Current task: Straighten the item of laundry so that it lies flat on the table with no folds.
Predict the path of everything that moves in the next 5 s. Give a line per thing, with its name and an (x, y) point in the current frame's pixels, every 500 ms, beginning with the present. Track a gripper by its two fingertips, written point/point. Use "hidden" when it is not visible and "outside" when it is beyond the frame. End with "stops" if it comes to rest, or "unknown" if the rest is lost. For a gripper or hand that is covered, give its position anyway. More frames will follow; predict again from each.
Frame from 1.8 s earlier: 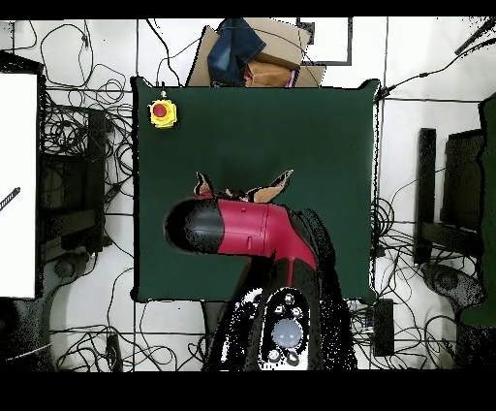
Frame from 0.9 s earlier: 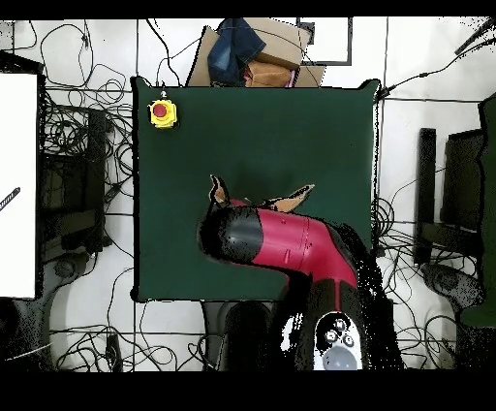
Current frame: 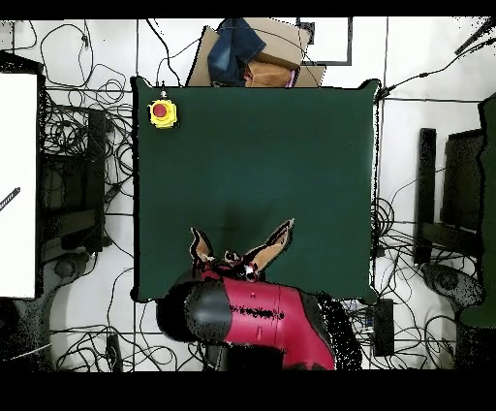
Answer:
tan cloth: (237, 264) (240, 289) (241, 306) (241, 302) (239, 296) (238, 291) (238, 288) (240, 284) (245, 277) (251, 269) (252, 264)
gripper: (236, 260)/(236, 260) (239, 293)/(239, 293) (239, 318)/(239, 318) (240, 311)/(240, 311) (240, 305)/(240, 305) (237, 297)/(237, 297) (239, 296)/(239, 296) (244, 289)/(244, 289) (249, 275)/(249, 275) (254, 260)/(254, 260) (253, 260)/(253, 260)

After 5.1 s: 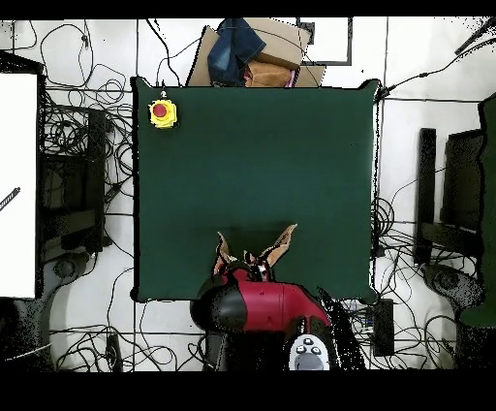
tan cloth: (252, 263) (252, 261) (252, 260) (251, 258) (250, 255) (248, 254) (247, 253) (247, 253) (246, 252) stops
gripper: (252, 260)/(252, 260) (251, 263)/(251, 263) (250, 264)/(250, 264) (251, 257)/(251, 257) (249, 250)/(249, 250) (244, 248)/(244, 248) (241, 248)/(241, 247) (240, 247)/(240, 247) (234, 247)/(234, 247) (230, 246)/(230, 246) (230, 246)/(230, 246)

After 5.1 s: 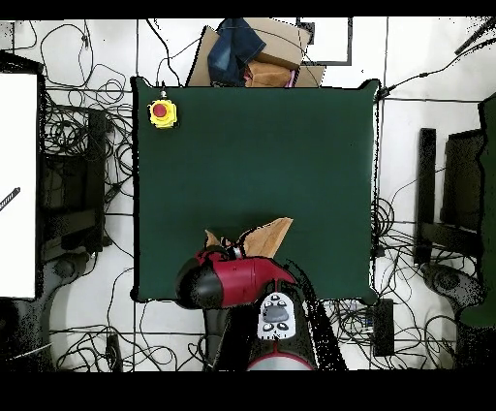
tan cloth: (243, 250) (243, 249) (238, 244) (234, 239) stops
gripper: (230, 246)/(230, 246) (229, 247)/(229, 247) (220, 232)/(221, 232) (214, 226)/(214, 226) stops

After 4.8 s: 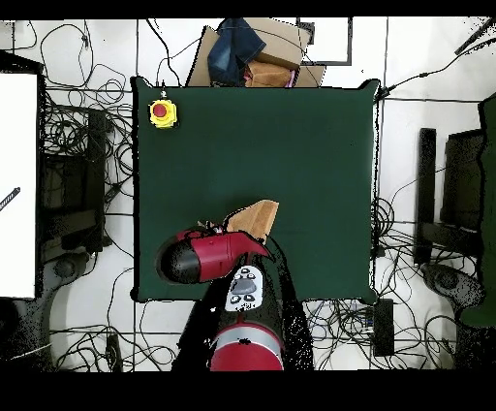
gripper: (215, 229)/(215, 229) (208, 231)/(222, 226) (208, 231)/(222, 226) (208, 231)/(221, 226) (209, 230)/(222, 226) (211, 224)/(226, 219) (214, 220)/(229, 216) (217, 219)/(232, 215) (217, 218)/(232, 214) (216, 215)/(230, 211) (215, 219)/(229, 215)

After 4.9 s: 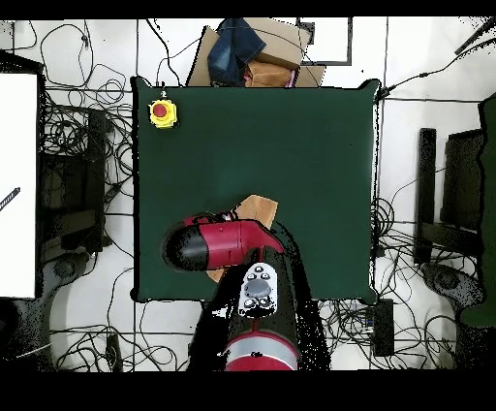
gripper: (215, 218)/(229, 214) (214, 221)/(228, 217) (213, 222)/(227, 218) (214, 223)/(228, 219) (214, 225)/(228, 220) (216, 225)/(230, 221) (223, 226)/(236, 222) (227, 226)/(239, 223) (233, 224)/(233, 224) stops

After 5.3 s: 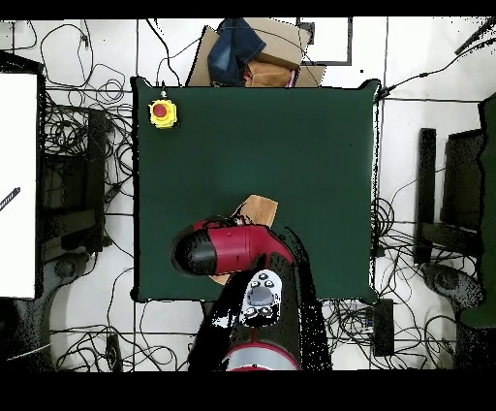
tan cloth: (239, 237) (239, 237) (239, 235) (239, 229) (239, 219) (239, 212) stops
gripper: (236, 220)/(236, 220) (236, 218)/(236, 218) (237, 213)/(237, 213) (238, 209)/(238, 209) (238, 194)/(238, 194) (237, 186)/(237, 186) (237, 189)/(237, 189) (237, 188)/(237, 188) (235, 189)/(235, 189) (235, 189)/(235, 189) (216, 190)/(216, 190)

